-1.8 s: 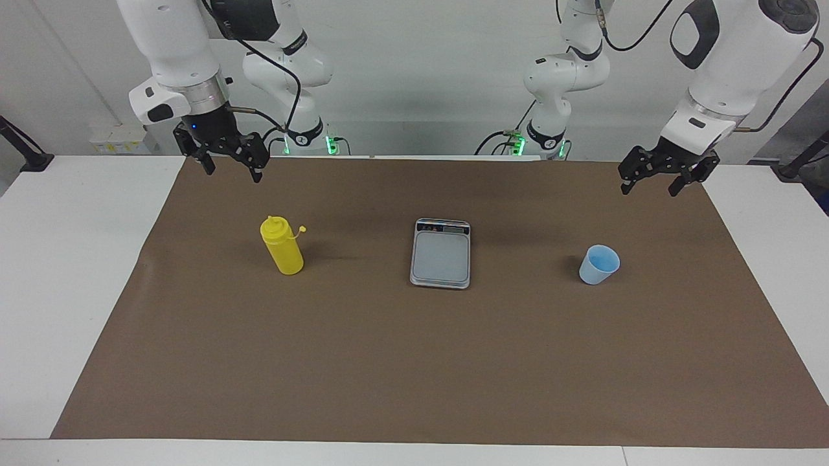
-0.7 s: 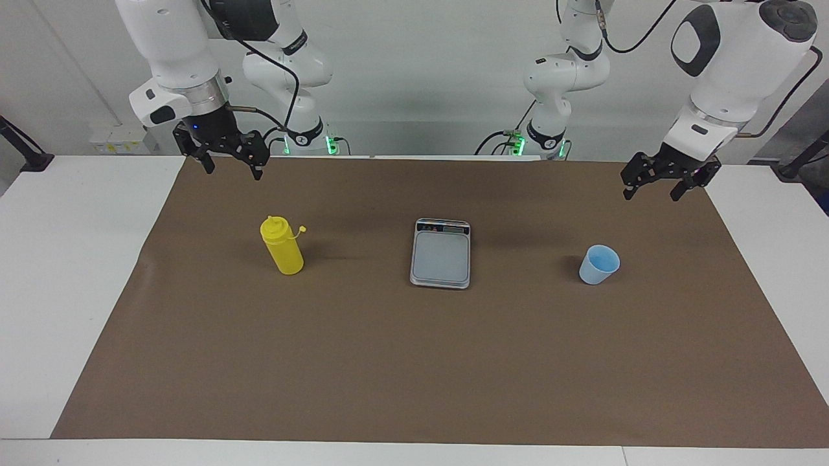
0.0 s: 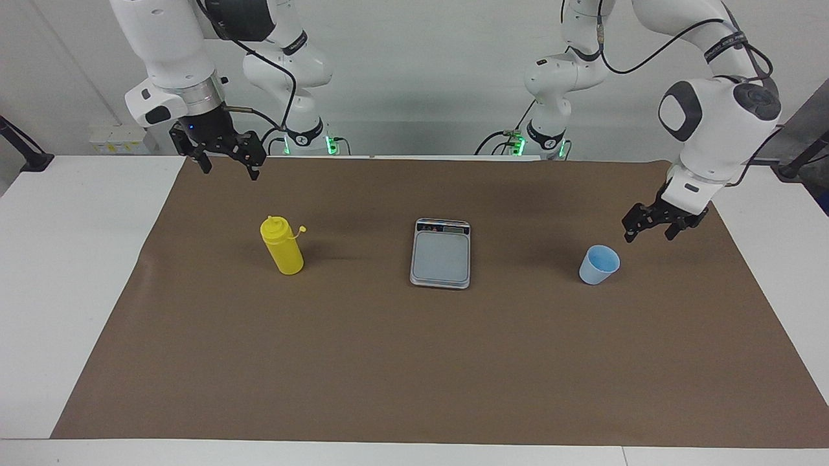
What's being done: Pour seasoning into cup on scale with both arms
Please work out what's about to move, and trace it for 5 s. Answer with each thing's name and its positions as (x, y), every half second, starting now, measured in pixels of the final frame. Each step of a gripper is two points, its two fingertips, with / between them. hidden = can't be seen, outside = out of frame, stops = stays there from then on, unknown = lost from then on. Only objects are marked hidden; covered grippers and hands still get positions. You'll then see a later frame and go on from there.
blue plastic cup: (598, 264) (598, 264) (599, 264) (603, 263) (603, 259) (576, 244) (508, 237) (455, 239) (446, 247) stops
robot's left gripper: (625, 248)/(662, 244) (611, 258)/(643, 251) (602, 262)/(632, 255) (613, 263)/(617, 262) (630, 257)/(631, 257) (577, 245)/(578, 245) (494, 236)/(495, 236) (469, 240)/(471, 240) (459, 250)/(460, 250) (452, 251)/(465, 251) (475, 249)/(513, 245)
robot's right gripper: (210, 170)/(253, 176) (209, 170)/(253, 176) (209, 170)/(253, 176) (209, 170)/(253, 176) (209, 170)/(253, 176) (209, 170)/(253, 176) (208, 170)/(252, 176) (205, 170)/(248, 177) (201, 170)/(245, 177) (203, 168)/(241, 182) (209, 189)/(229, 211)

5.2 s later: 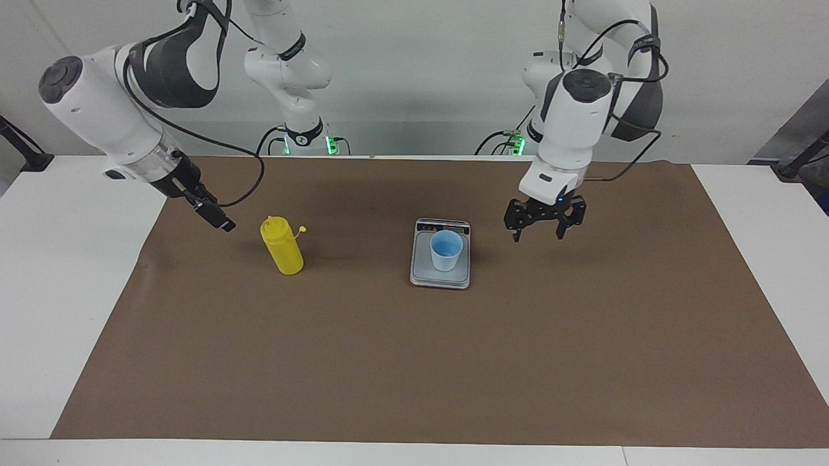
yellow squeeze bottle: (282, 246) (282, 246) (282, 246) (283, 246) (297, 254) (332, 259) (360, 262) (371, 270) (375, 278) (398, 276) (412, 273)
robot's left gripper: (514, 241)/(554, 237) (590, 208)/(636, 208) (616, 186)/(664, 187) (623, 184)/(670, 185) (626, 176)/(673, 177) (626, 179)/(672, 181) stops
robot's right gripper: (213, 203)/(230, 227) (237, 232)/(249, 259) (255, 242)/(265, 270) (279, 240)/(286, 268) (296, 248)/(298, 266) (335, 255)/(333, 275) (363, 256)/(361, 274) (367, 269)/(373, 285) (367, 278)/(378, 290) (401, 274)/(417, 283) (403, 273)/(422, 281)

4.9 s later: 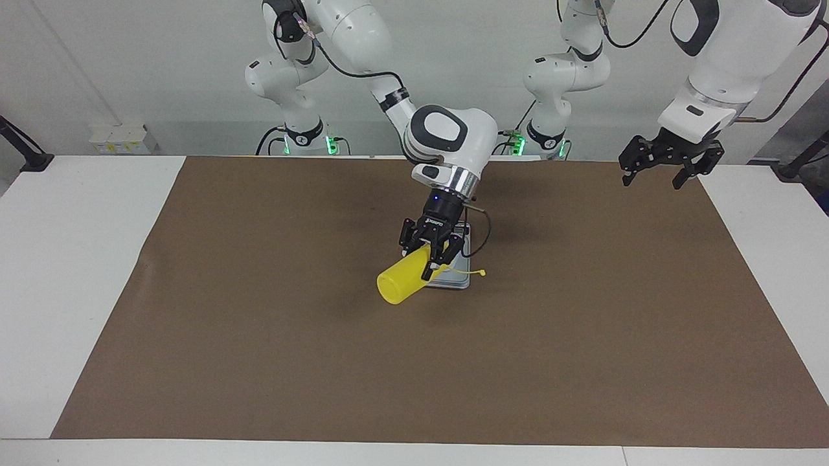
yellow squeeze bottle: (412, 273) (411, 274) (412, 276) (414, 277) (414, 273) (407, 264) (389, 253) (357, 250) (320, 247) (316, 244) (313, 243)
robot's right gripper: (404, 271)/(423, 279) (402, 273)/(422, 281) (406, 275)/(428, 282) (406, 274)/(428, 282) (406, 270)/(426, 277) (407, 253)/(419, 264) (385, 251)/(389, 267) (354, 247)/(357, 266) (311, 241)/(314, 259) (314, 238)/(317, 255) (305, 230)/(309, 259)

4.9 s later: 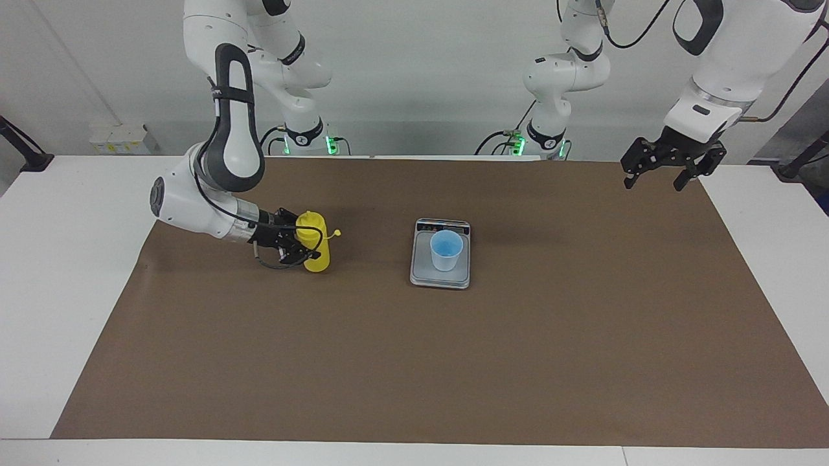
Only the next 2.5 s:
robot's right gripper: (308, 231)/(313, 259) (280, 220)/(286, 247) (256, 207)/(284, 223) (254, 201)/(294, 207) (230, 188)/(276, 195) (210, 176)/(255, 183)

